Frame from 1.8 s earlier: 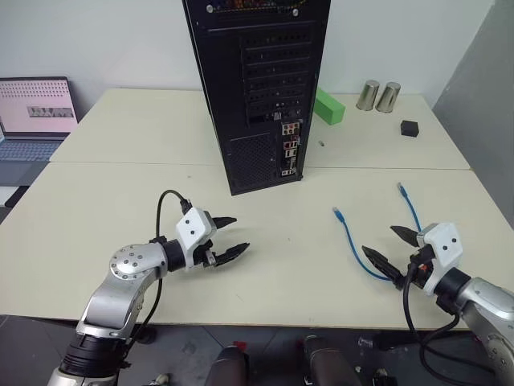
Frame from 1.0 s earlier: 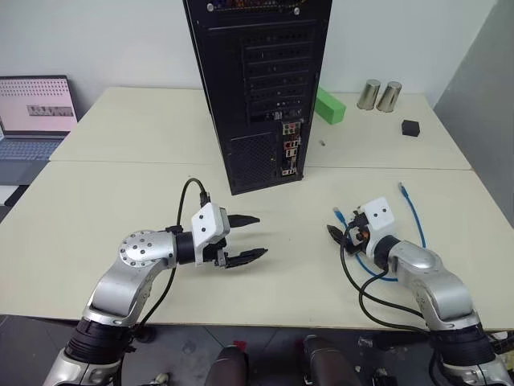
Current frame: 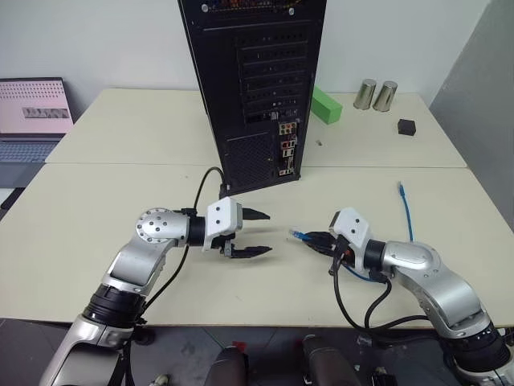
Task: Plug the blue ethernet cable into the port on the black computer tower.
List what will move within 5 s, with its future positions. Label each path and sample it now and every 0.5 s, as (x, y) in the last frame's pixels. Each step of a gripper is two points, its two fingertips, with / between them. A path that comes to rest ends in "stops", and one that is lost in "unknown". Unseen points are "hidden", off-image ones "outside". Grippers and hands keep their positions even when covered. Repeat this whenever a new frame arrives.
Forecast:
blue ethernet cable: (366, 245) (361, 247) (358, 248) (357, 250) (359, 250) (360, 247) (360, 246) (360, 245) (361, 244) (361, 238) (355, 216)
left gripper: (271, 218)/(272, 249) (281, 232)/(280, 260) (284, 241)/(283, 255) (284, 249)/(283, 257) (289, 241)/(286, 251) (293, 229)/(288, 239) (294, 230)/(290, 240) (289, 227)/(286, 242) (281, 223)/(281, 244) (266, 211)/(274, 236) (232, 184)/(257, 202)
right gripper: (303, 240)/(306, 234) (293, 247)/(296, 241) (288, 250)/(291, 244) (289, 261)/(293, 245) (294, 261)/(303, 238) (290, 253)/(301, 232) (292, 242)/(295, 234) (293, 237)/(295, 232) (295, 234)/(297, 229) (297, 221)/(299, 216) (296, 180)/(300, 175)

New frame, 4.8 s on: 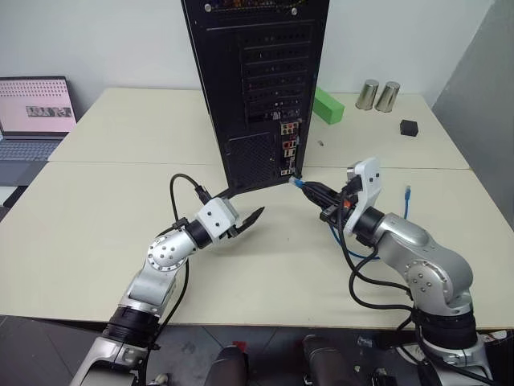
blue ethernet cable: (360, 222) (349, 207) (349, 204) (350, 204) (347, 202) (346, 201) (345, 201) (344, 200) (342, 199) (338, 197) (334, 195)
left gripper: (236, 187)/(264, 207) (226, 179)/(246, 194) (226, 179)/(245, 194) (227, 178)/(245, 193) (227, 176)/(246, 191) (227, 175)/(246, 191) (227, 175)/(246, 191) (226, 175)/(246, 191) (227, 174)/(247, 190) (229, 173)/(249, 189) (231, 171)/(252, 187)
right gripper: (300, 187)/(304, 183) (290, 168)/(294, 165) (291, 162)/(295, 159) (292, 160)/(296, 157) (289, 158)/(293, 154) (287, 156)/(291, 152) (288, 155)/(292, 152) (288, 154)/(292, 151) (284, 152)/(288, 149) (279, 151)/(283, 147) (274, 149)/(278, 145)

